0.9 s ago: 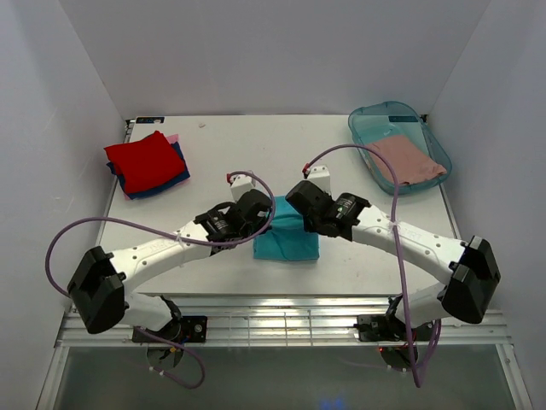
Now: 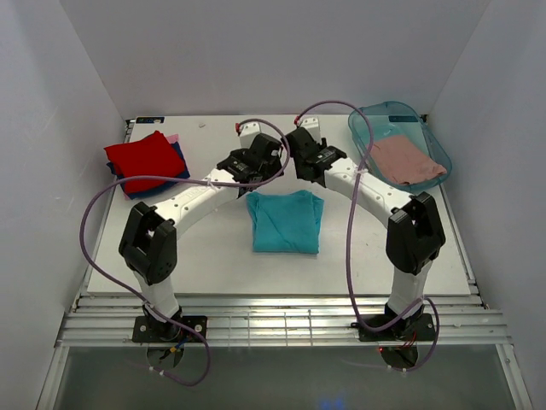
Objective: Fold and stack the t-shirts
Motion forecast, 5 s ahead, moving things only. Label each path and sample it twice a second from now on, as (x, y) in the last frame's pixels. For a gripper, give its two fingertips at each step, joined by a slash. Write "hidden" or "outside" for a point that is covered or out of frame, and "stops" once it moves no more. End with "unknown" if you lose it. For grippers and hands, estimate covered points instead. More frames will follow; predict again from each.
teal t-shirt: (286, 222) (286, 222) (286, 222) (286, 222) (287, 223) (298, 228) (293, 225) (237, 177) (192, 144) (174, 149) (161, 155)
robot's left gripper: (251, 174)/(275, 168) (235, 220)/(258, 214) (244, 226)/(268, 217) (246, 231)/(268, 221) (263, 224)/(283, 215) (290, 227)/(300, 222) (288, 226)/(292, 225) (231, 169)/(236, 168) (183, 139)/(188, 137) (160, 137)/(165, 135) (140, 146)/(144, 143)
robot's right gripper: (308, 169)/(322, 167) (310, 205)/(310, 205) (304, 227)/(304, 227) (303, 229)/(304, 229) (304, 232)/(304, 232) (306, 236)/(306, 236) (308, 235)/(309, 235) (316, 227)/(317, 227) (323, 240)/(324, 240) (336, 256)/(336, 256) (337, 260)/(338, 260)

